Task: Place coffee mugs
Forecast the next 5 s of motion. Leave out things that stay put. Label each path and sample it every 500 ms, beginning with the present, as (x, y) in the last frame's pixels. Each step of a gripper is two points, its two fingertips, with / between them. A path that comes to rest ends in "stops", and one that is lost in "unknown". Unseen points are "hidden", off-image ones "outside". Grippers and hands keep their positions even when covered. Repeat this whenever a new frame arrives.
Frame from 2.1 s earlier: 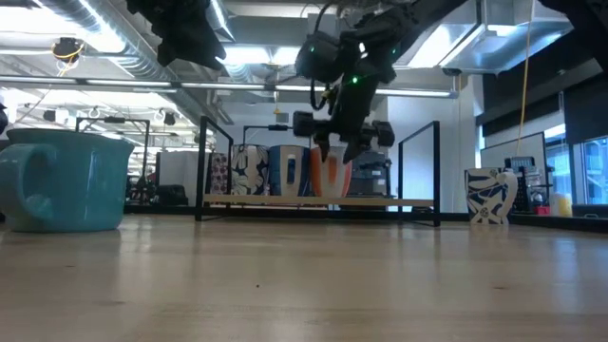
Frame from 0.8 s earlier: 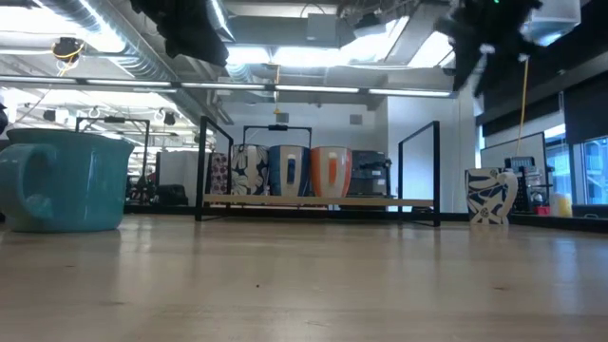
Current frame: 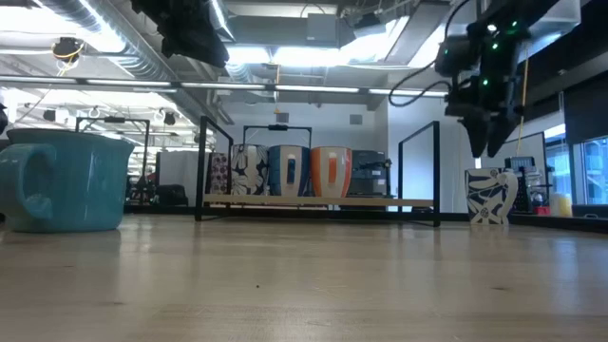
white mug with blue floral pattern: (489, 196) (492, 196) (498, 197) (504, 161) (507, 145) (458, 148) (424, 168) (396, 185) stops
robot's left gripper: (225, 66)/(229, 61) (225, 66)/(229, 61) (225, 66)/(229, 62) (225, 66)/(229, 62) (225, 66)/(229, 62) (228, 63)/(233, 57) (228, 63)/(233, 57) (228, 63)/(233, 57) (233, 75)/(238, 70) stops
robot's right gripper: (475, 160)/(489, 158) (475, 178)/(486, 177) (482, 184)/(483, 184) (489, 146)/(489, 146) (495, 124)/(495, 124) (442, 121)/(443, 121) (397, 142)/(398, 142) (381, 162)/(382, 162) (374, 159)/(379, 162) (384, 79)/(390, 89) (427, 75)/(433, 88)

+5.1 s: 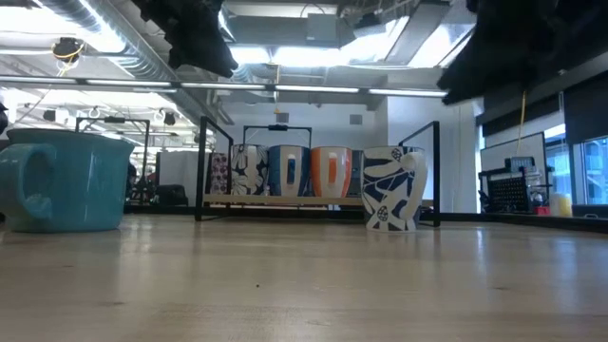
white mug with blue floral pattern: (393, 188) (393, 188) (393, 188) (414, 188) (409, 188) (364, 187) (310, 184) (306, 184) stops
robot's left gripper: (232, 76)/(237, 70) (232, 76)/(237, 70) (232, 77)/(236, 71) (231, 78)/(235, 72) (218, 55)/(220, 46) (172, 38)/(171, 28) (170, 37)/(169, 25) (171, 38)/(170, 27) (171, 39)/(171, 29) (170, 34)/(167, 24) (169, 35)/(166, 24)
robot's right gripper: (436, 89)/(442, 103) (419, 135)/(433, 144) (404, 156)/(421, 163) (404, 177)/(407, 178) (375, 172)/(375, 172) (285, 151)/(285, 151) (276, 160)/(277, 161) (332, 178)/(336, 183) (377, 122)/(388, 142) outside (343, 49)/(364, 63)

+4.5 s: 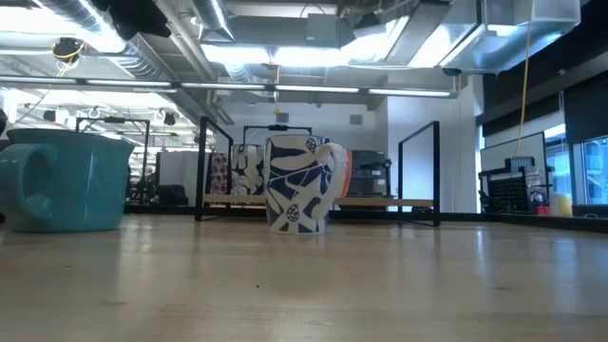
white mug with blue floral pattern: (303, 184) (303, 184) (303, 184) (302, 183) (286, 164) (275, 123) (257, 119) (241, 143) (240, 156) (235, 162) (235, 162)
robot's right gripper: outside (343, 49)/(364, 63) (333, 154)/(362, 166) (319, 164)/(331, 168) (310, 150)/(315, 152) (285, 106)/(290, 107) (262, 101)/(267, 102) (249, 130)/(253, 130) (247, 141)/(252, 142) (237, 145)/(249, 148) (228, 126)/(253, 133)

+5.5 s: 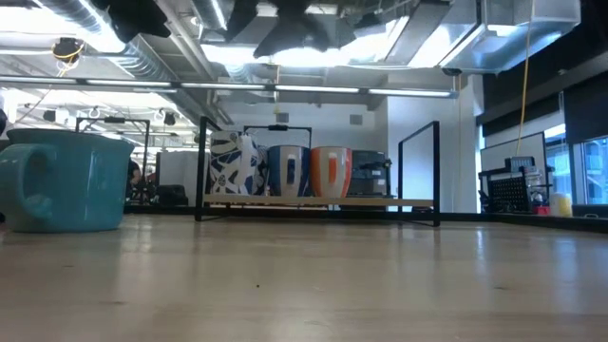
large teal mug: (65, 181) (65, 181) (65, 181) (65, 181) (65, 181) (59, 174) (109, 142) (194, 154) (265, 172) (288, 180) (288, 184)
robot's left gripper: (170, 34)/(166, 23) (127, 47)/(121, 33) (101, 76)/(98, 62) (77, 140)/(75, 131) (77, 171)/(72, 165) (73, 183)/(72, 182) (118, 157)/(118, 156) (194, 159)/(195, 158) (262, 187)/(263, 186) (272, 190)/(278, 187) (260, 94)/(264, 82)
robot's right gripper: (227, 43)/(253, 58) (255, 34)/(284, 54) (332, 13)/(359, 47) (342, 5)/(368, 42) outside/(355, 33) outside outside (459, 31)/(474, 72) (453, 51)/(468, 87) (460, 56)/(474, 93) (422, 49)/(437, 89)

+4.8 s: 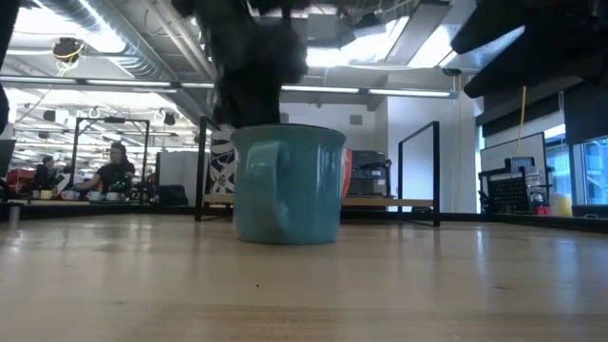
large teal mug: (288, 184) (289, 184) (289, 184) (289, 184) (290, 184) (291, 184) (290, 184) (290, 184) (288, 184) (290, 184) (300, 179)
robot's left gripper: (269, 157)/(275, 150) (209, 101)/(210, 94) (227, 171)/(231, 169) (219, 183)/(222, 180) (231, 176)/(233, 173) (210, 163)/(210, 156) (165, 111)/(158, 107) (150, 89)/(139, 85) (153, 77)/(141, 73) stops
robot's right gripper: (453, 51)/(467, 90) (369, 98)/(390, 122) (344, 171)/(364, 178) (355, 186)/(373, 187) (341, 177)/(361, 180) (371, 153)/(389, 163) (325, 4)/(357, 47) (282, 120)/(333, 141) (260, 143)/(309, 162) (279, 187)/(297, 192) (288, 191)/(301, 192)

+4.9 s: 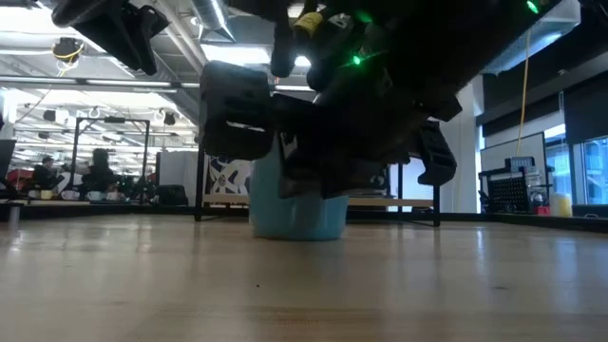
large teal mug: (300, 184) (299, 159) (298, 133) (298, 131) (301, 143) (316, 152) (331, 161) (314, 160) (273, 152) (252, 171) (230, 183)
robot's left gripper: (153, 74)/(139, 71) (146, 50)/(134, 44) (140, 34)/(129, 25) (139, 34)/(127, 25) (139, 34)/(128, 25) (146, 36)/(137, 28) (148, 34)/(139, 26) (148, 34)/(139, 26) (149, 32)/(140, 23) (151, 26)/(140, 15) (151, 31)/(142, 19)
robot's right gripper: (286, 195)/(299, 196) (284, 163)/(295, 163) (282, 132)/(291, 132) (307, 124)/(314, 126) (294, 139)/(301, 141) (288, 143)/(295, 145) (281, 154)/(283, 155) (263, 152)/(264, 153) (210, 115)/(212, 116) (178, 146)/(181, 148) (184, 182)/(200, 192)

